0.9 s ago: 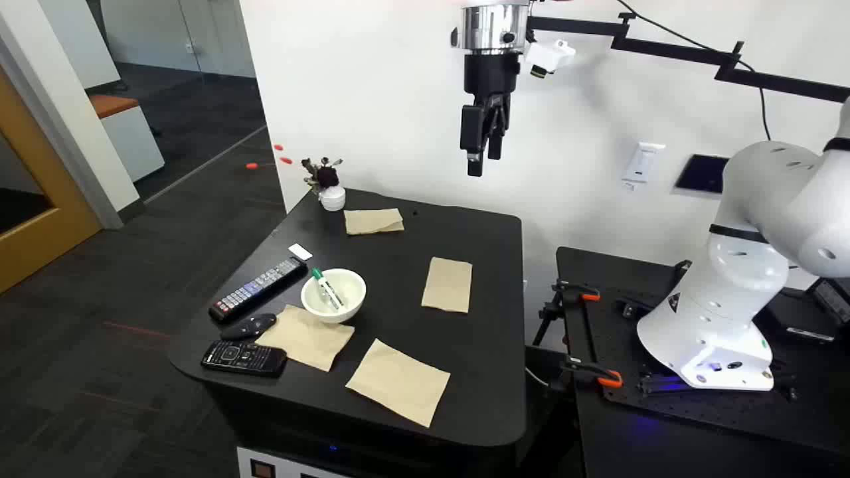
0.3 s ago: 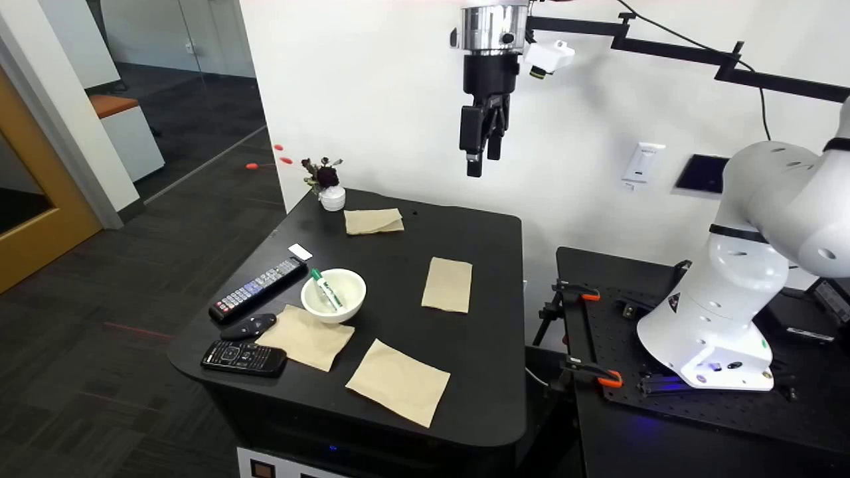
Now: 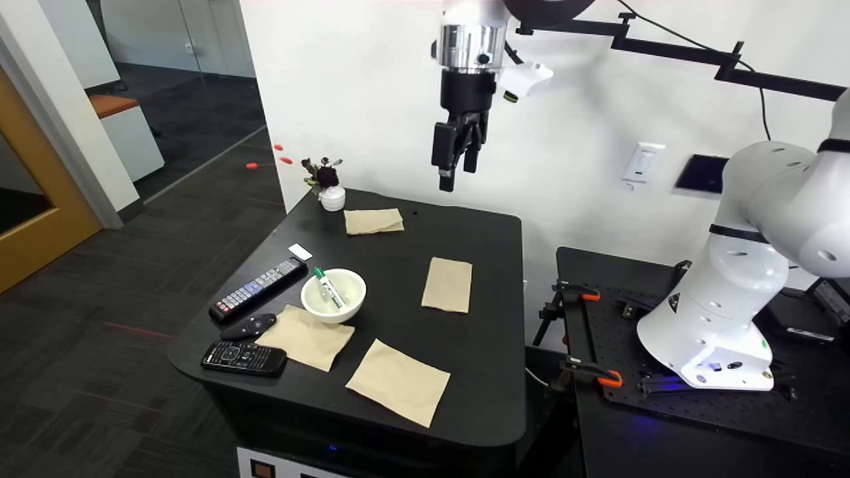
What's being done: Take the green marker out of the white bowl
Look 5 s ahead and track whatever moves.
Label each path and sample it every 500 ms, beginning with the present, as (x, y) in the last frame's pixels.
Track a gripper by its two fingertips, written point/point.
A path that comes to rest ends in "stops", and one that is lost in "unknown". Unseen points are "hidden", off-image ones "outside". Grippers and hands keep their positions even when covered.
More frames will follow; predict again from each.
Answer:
green and white marker: (328, 289) (328, 289) (328, 289) (328, 289) (328, 289) (328, 289) (328, 289) (328, 290) (328, 291) (326, 291) (316, 263)
gripper: (468, 171)/(448, 188) (415, 209)/(388, 230) (383, 245)/(352, 267) (361, 260)/(329, 282) (350, 272)/(319, 295) (343, 276)/(312, 300) (339, 275)/(307, 298) (334, 281)/(312, 297) (334, 287)/(318, 299) (329, 291)/(323, 296) (316, 259)/(309, 263)

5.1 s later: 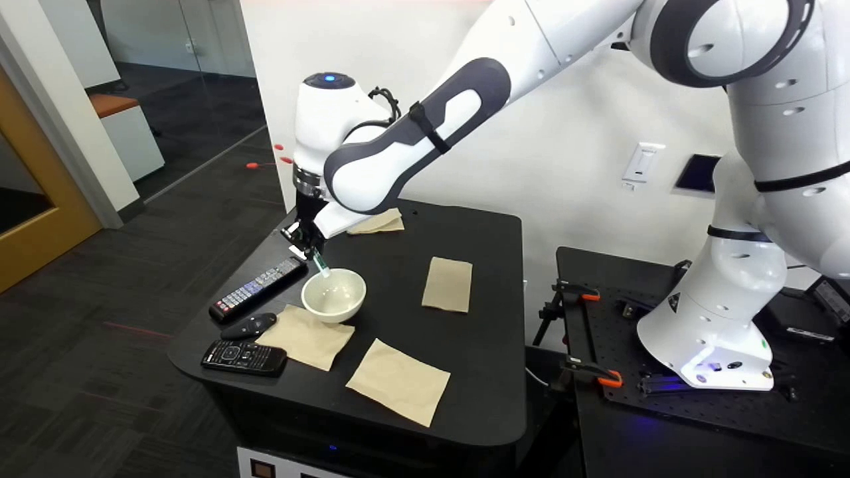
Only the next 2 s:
green and white marker: (315, 259) (362, 251) (401, 259) (428, 290) (456, 320)
gripper: (317, 253)/(310, 257) (354, 227)/(347, 231) (409, 257)/(404, 262) (446, 296)/(441, 301) (452, 315)/(448, 321)

